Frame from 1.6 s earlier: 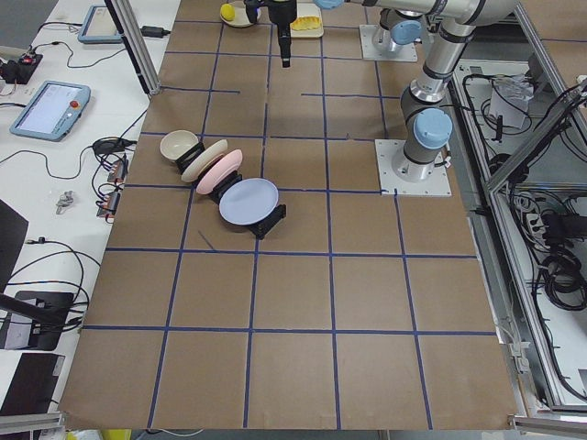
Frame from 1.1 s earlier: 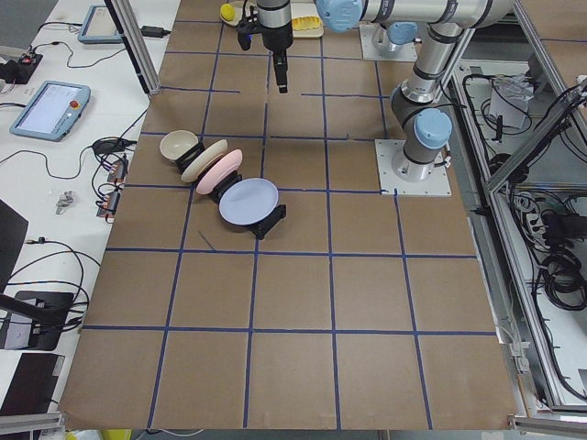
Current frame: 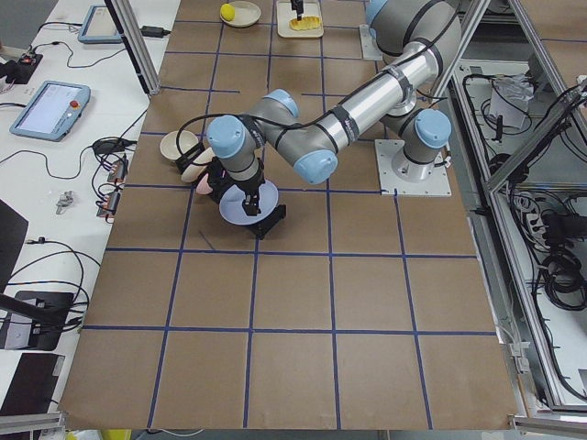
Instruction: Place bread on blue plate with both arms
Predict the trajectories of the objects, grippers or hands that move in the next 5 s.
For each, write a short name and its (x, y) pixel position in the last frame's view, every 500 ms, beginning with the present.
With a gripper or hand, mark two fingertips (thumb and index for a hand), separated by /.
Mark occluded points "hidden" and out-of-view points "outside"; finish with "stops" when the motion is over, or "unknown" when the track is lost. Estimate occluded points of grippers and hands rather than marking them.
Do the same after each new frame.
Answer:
blue plate: (249, 201) (249, 201) (249, 201) (249, 201) (249, 201) (249, 200) (251, 197) (256, 185) (263, 154) (268, 126) (266, 111)
left gripper: (250, 215)/(255, 210) (243, 225)/(248, 219) (236, 235)/(241, 228) (231, 242)/(236, 235) (232, 238)/(237, 230) (234, 233)/(237, 228) (234, 229)/(238, 225) (239, 218)/(242, 213) (245, 182)/(248, 177) (249, 150)/(252, 146) (247, 132)/(249, 127)

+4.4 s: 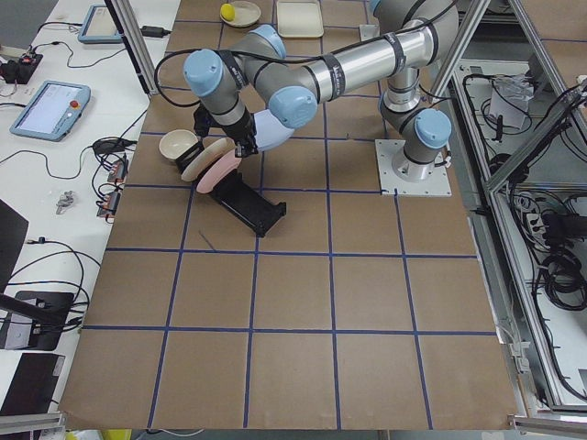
blue plate: (269, 129) (267, 115) (265, 100) (263, 85) (262, 86) (261, 89) stops
yellow bread: hidden hidden hidden hidden hidden hidden (260, 33) hidden hidden (252, 82) (254, 88)
left gripper: (249, 154)/(252, 149) (248, 135)/(250, 131) (246, 117)/(248, 113) (244, 98)/(245, 95) (243, 98)/(244, 94) (243, 101)/(244, 96) (241, 103)/(242, 98) (247, 103)/(247, 96) (259, 99)/(258, 92) (268, 92)/(267, 86) (274, 82)/(273, 76)
right gripper: outside outside outside outside outside outside (255, 34)/(255, 28) (253, 51)/(253, 46) (252, 70)/(251, 65) (252, 81)/(250, 75) (252, 83)/(250, 77)

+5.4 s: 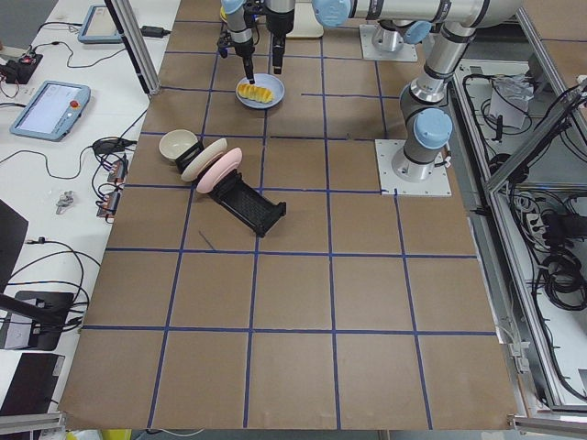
human hand: outside outside outside outside outside outside outside (66, 2)/(73, 4) (64, 11)/(70, 15) (62, 20)/(66, 27) (63, 19)/(67, 26)

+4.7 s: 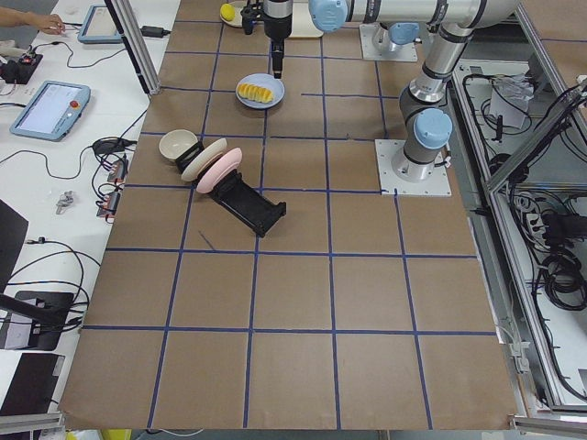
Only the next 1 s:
human hand: (61, 24)/(64, 31) (64, 17)/(68, 23) (66, 9)/(71, 15)

